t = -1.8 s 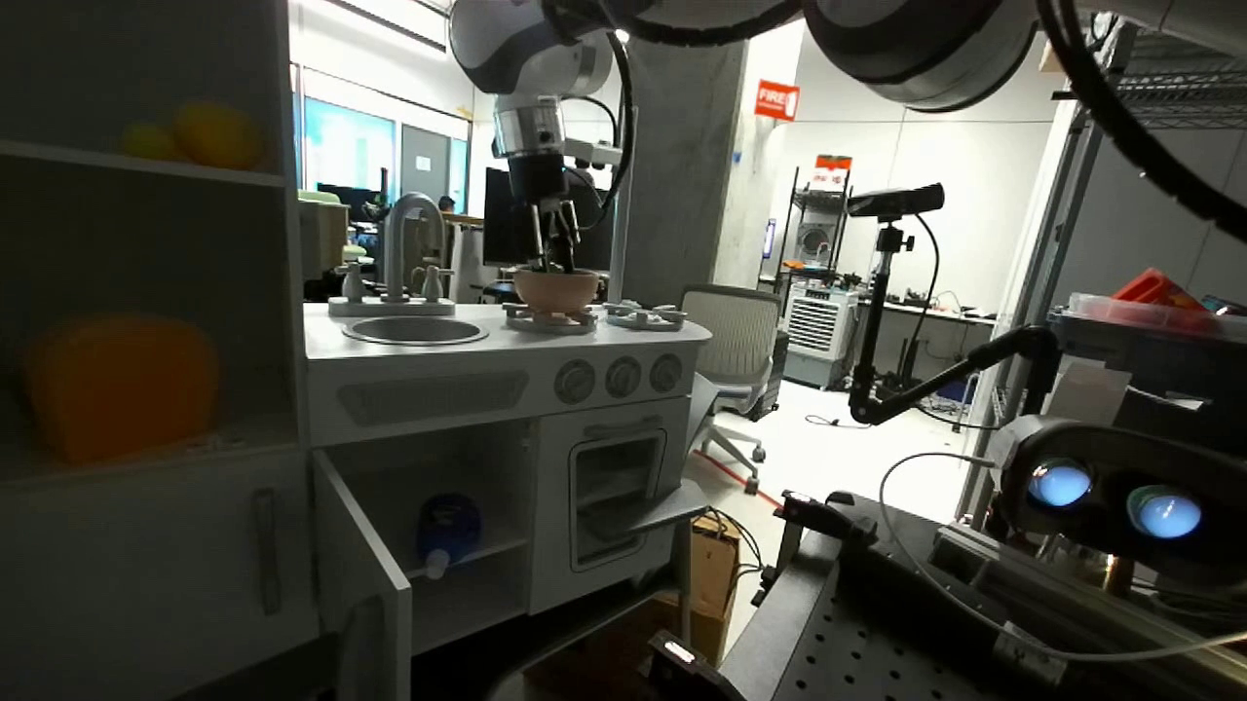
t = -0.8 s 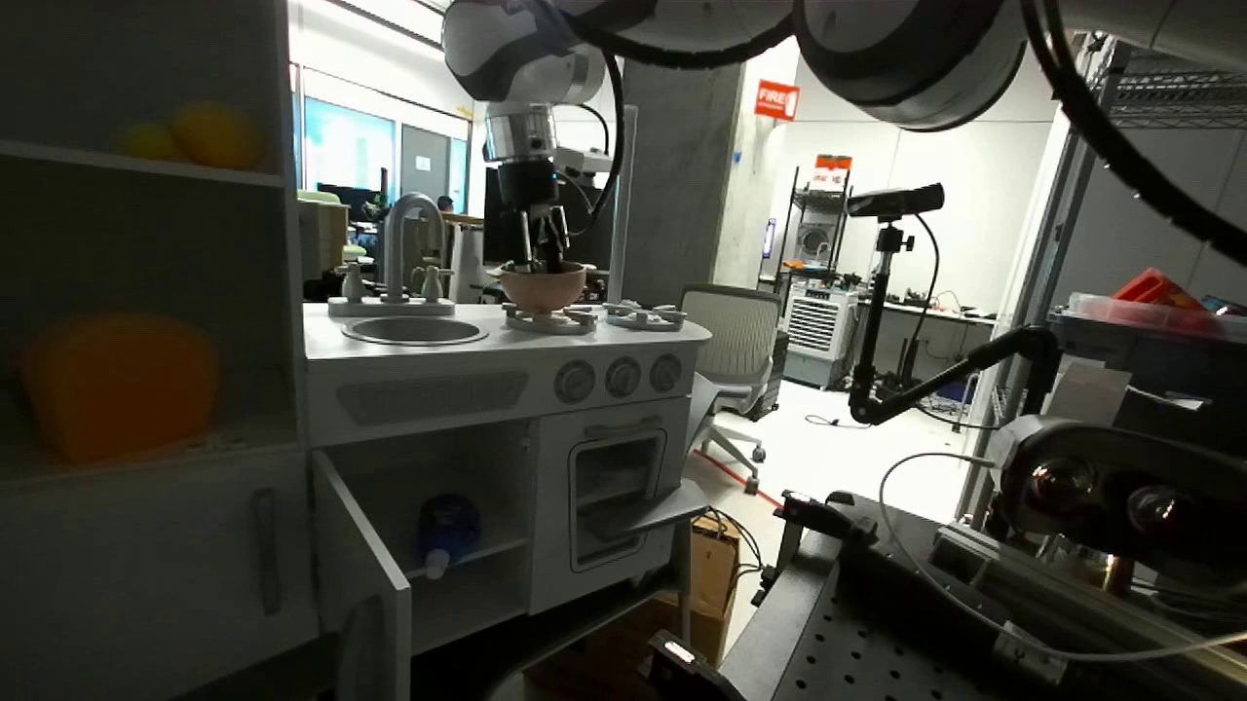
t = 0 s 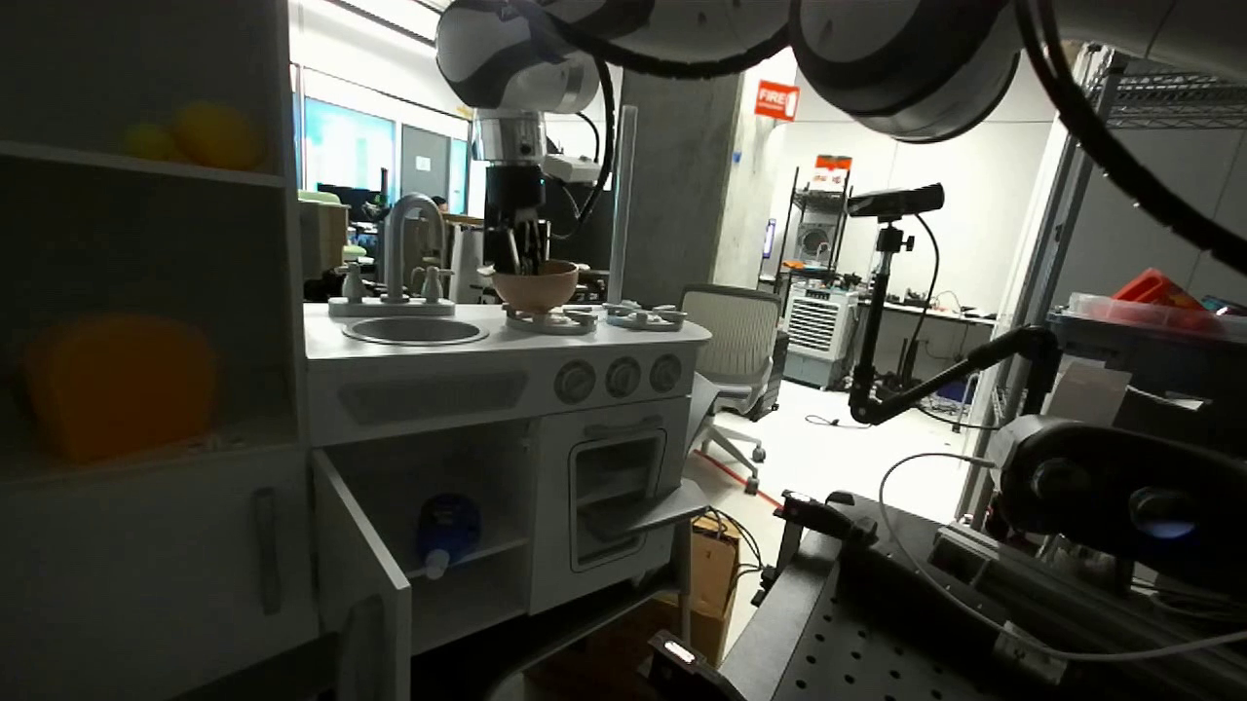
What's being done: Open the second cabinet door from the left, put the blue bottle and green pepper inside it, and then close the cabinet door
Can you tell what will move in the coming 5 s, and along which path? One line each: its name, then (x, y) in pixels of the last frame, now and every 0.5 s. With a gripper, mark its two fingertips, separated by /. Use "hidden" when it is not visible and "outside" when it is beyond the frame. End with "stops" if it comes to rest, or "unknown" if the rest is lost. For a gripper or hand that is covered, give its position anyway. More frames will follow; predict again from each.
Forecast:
green pepper: (532, 275) (537, 275) (548, 275) (552, 251) (532, 204) (530, 157) (546, 113) (597, 107) (638, 147) (686, 224) (729, 309)
pink bowl: (536, 286) (543, 286) (559, 289) stops
gripper: (535, 294)/(523, 300) (544, 294)/(533, 301) (562, 294)/(553, 300) (576, 265)/(569, 270) (552, 230)/(546, 235) (530, 170)/(530, 172) (565, 148)/(574, 139) (619, 143)/(635, 118) (662, 184)/(682, 152) (725, 252)/(752, 224) (753, 342)/(784, 336)

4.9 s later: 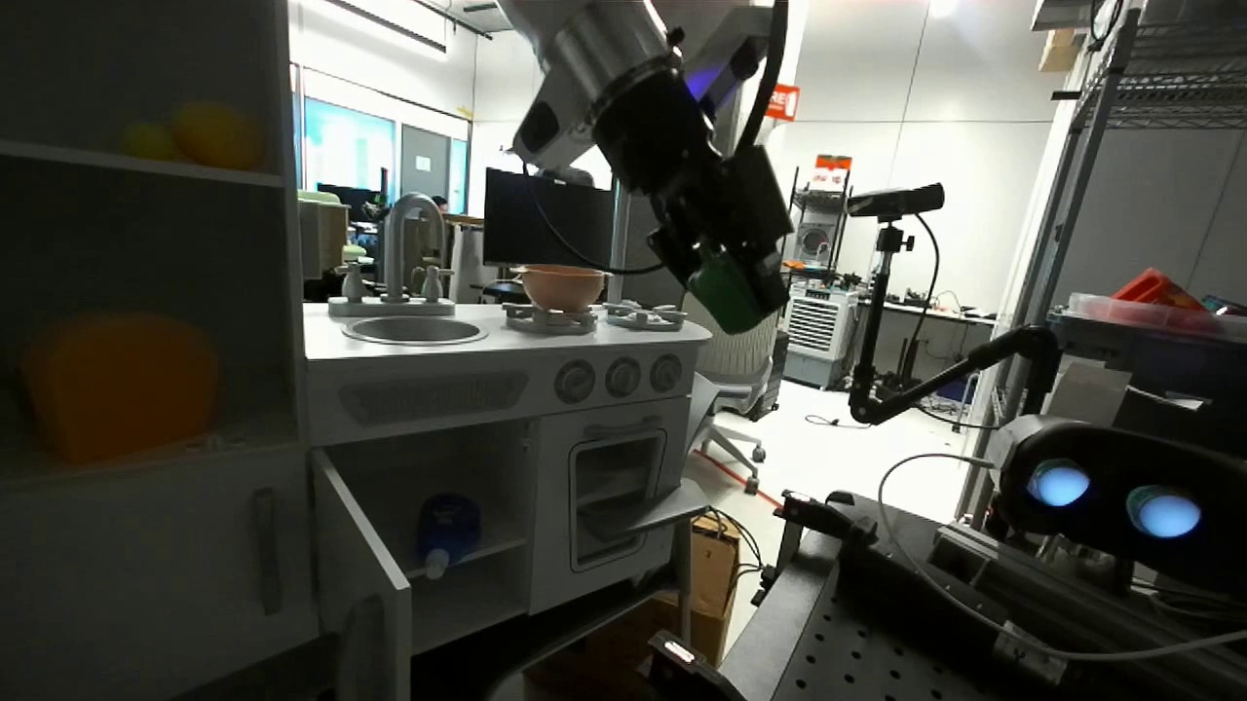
green pepper: (729, 290) (729, 361) (689, 389) (646, 413) (609, 430) (543, 464) (484, 509) (463, 552) (438, 592) hidden hidden
gripper: (748, 317)/(778, 305) (739, 385)/(765, 394) (690, 405)/(699, 425) (664, 436)/(659, 461) (641, 452)/(626, 477) (579, 473)/(555, 498) (534, 515)/(507, 541) (523, 551)/(497, 579) (497, 586)/(470, 615) (473, 600)/(445, 629) (448, 573)/(418, 599)

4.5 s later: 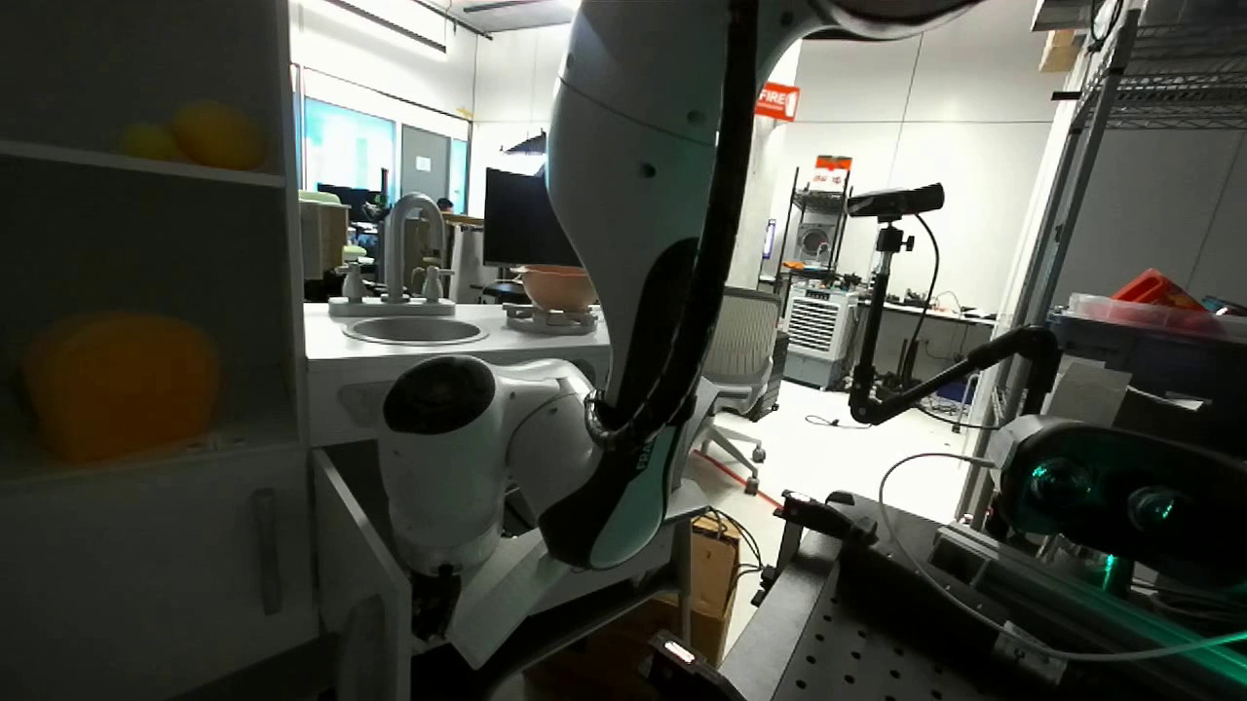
gripper: (472, 600)/(443, 629) (447, 570)/(417, 595) (443, 542)/(412, 564) (436, 531)/(405, 551) (431, 535)/(399, 555) (422, 519)/(392, 538) (417, 515)/(387, 534) (414, 504)/(384, 522) (420, 496)/(366, 527) (425, 493)/(358, 530) (425, 507)/(359, 547)

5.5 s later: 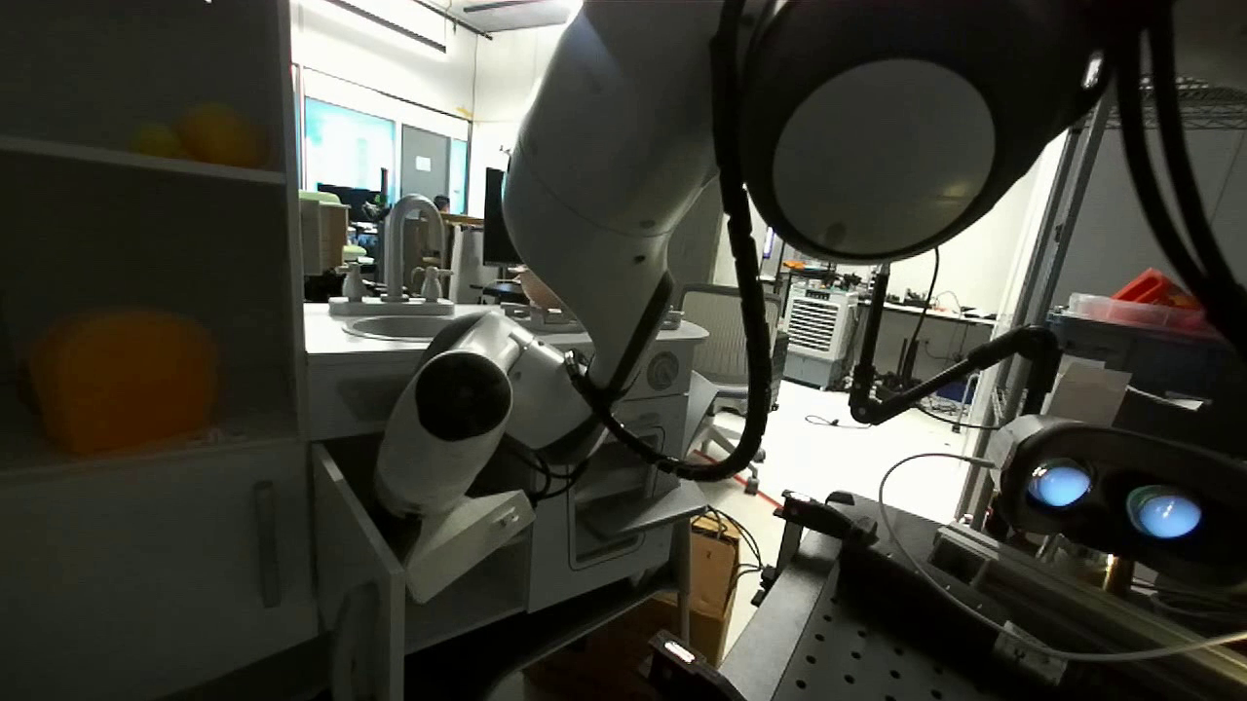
gripper: (426, 507)/(360, 549) (429, 504)/(365, 550) (449, 490)/(388, 545) (491, 395)/(439, 452) (407, 327)/(334, 387) (296, 371)/(196, 449) (283, 416)/(186, 501) (265, 465)/(161, 564) (259, 489)/(154, 596) (263, 489)/(159, 599) (362, 448)/(278, 558)

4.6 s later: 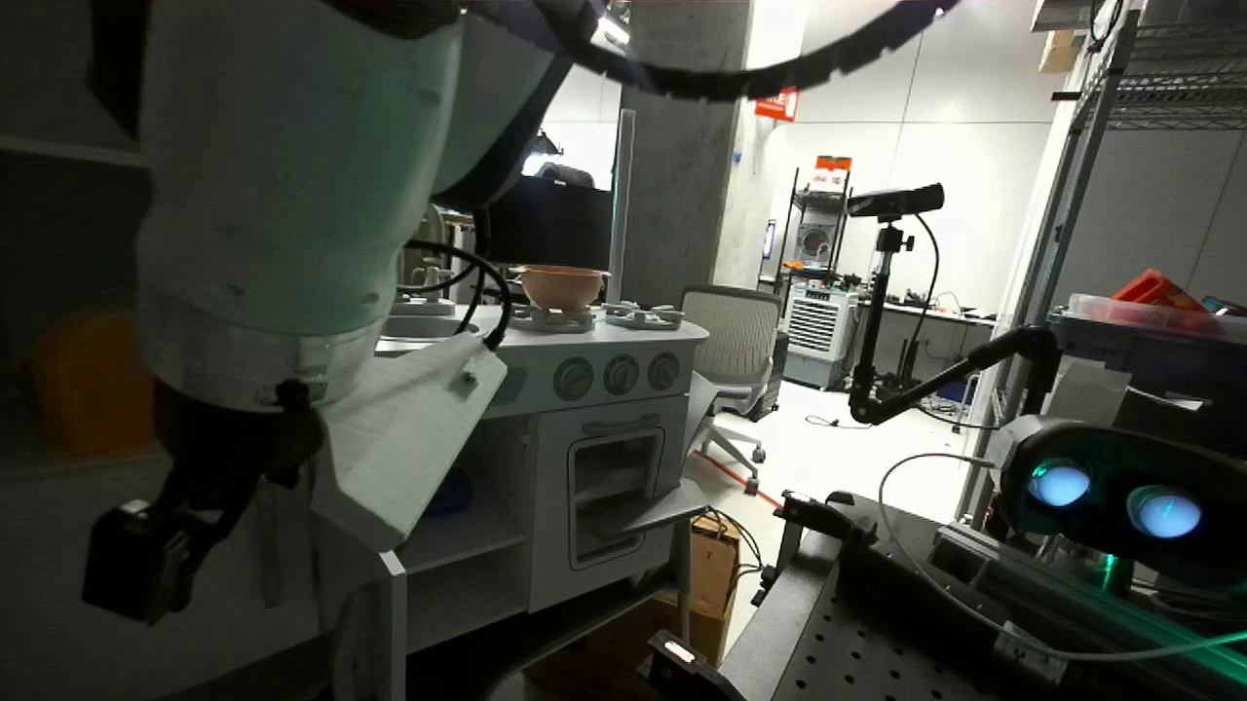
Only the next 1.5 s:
gripper: (275, 483)/(171, 594) (397, 438)/(324, 546) (536, 321)/(496, 392) (540, 158)/(493, 190)

